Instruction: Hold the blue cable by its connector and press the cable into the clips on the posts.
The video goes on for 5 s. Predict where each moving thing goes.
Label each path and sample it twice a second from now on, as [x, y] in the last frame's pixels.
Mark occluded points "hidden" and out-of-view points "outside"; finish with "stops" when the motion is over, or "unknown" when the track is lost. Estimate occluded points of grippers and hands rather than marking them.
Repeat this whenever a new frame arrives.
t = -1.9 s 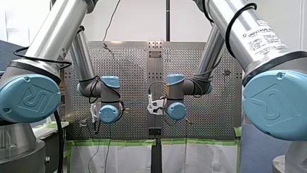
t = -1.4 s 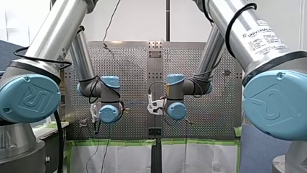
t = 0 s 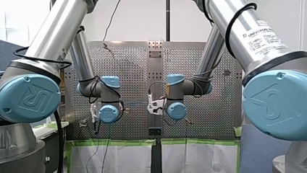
blue cable: [111, 133] [111, 133] [111, 133] [111, 133] [111, 133] [111, 133] [108, 138] [108, 138] [107, 140] [107, 133] [107, 126]
robot's left gripper: [121, 105] [121, 105] [121, 105] [121, 105] [121, 105] [120, 107] [118, 118] [118, 119] [118, 119] [118, 114] [115, 101]
robot's right gripper: [164, 103] [164, 103] [164, 103] [164, 103] [164, 103] [164, 103] [164, 103] [160, 106] [157, 113] [159, 107] [158, 89]

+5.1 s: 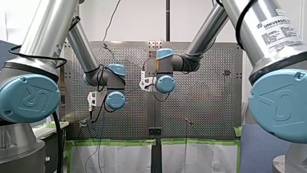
blue cable: [107, 124] [106, 115] [106, 108] [104, 102] [102, 101] [103, 102] [105, 103] [102, 103] [100, 104] [100, 104] [97, 105]
robot's left gripper: [114, 98] [113, 81] [111, 61] [105, 47] [97, 43] [98, 46] [98, 44] [97, 45] [96, 47] [95, 45] [91, 46]
robot's right gripper: [158, 85] [158, 67] [157, 58] [153, 57] [149, 52] [148, 51] [145, 48] [143, 54] [141, 49] [141, 48] [139, 52]

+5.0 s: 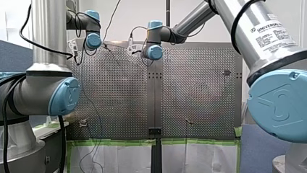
robot's left gripper: [91, 46] [94, 48] [94, 50] [94, 48] [94, 48] [95, 49] [96, 50] [96, 52] [97, 52] [95, 55] [94, 57]
robot's right gripper: [139, 52] [139, 53] [141, 53] [142, 50] [145, 50] [146, 52] [148, 51] stops

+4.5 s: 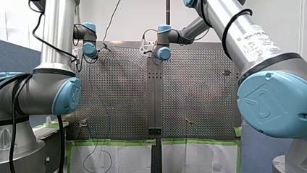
blue cable: [102, 107] [102, 106] [102, 105] [103, 103] [106, 101] stops
robot's left gripper: [95, 55] [94, 57] [95, 56] [96, 52] [97, 48] [100, 44] [107, 45] [104, 44] [103, 43] [104, 44] [106, 46]

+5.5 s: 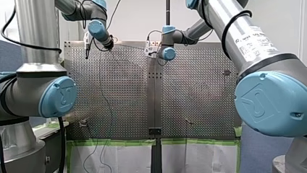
robot's left gripper: [111, 45] [115, 46] [119, 46] [117, 45] [118, 47] [117, 47] [118, 46] [118, 47] [121, 52] [125, 64] [127, 70]
robot's right gripper: [154, 52] [154, 52] [154, 52] [154, 52] [154, 52] [154, 52] [154, 53] [154, 53] [156, 59] [158, 71] [162, 80]

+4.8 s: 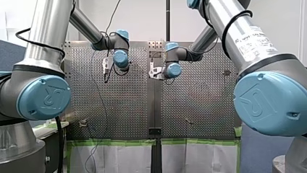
blue cable: [104, 99] [105, 98] [106, 97] [105, 97] [105, 95] [105, 94] [107, 95] [109, 96] [111, 97] stops
robot's left gripper: [126, 68] [129, 76] [134, 85] [137, 90] [143, 94] [147, 102] [154, 103] [167, 109] [169, 120] [174, 122] [177, 122]
robot's right gripper: [160, 76] [164, 83] [168, 90] [174, 97] [182, 103] [191, 115] [200, 122] [203, 115] [207, 118] [211, 122] [213, 126]

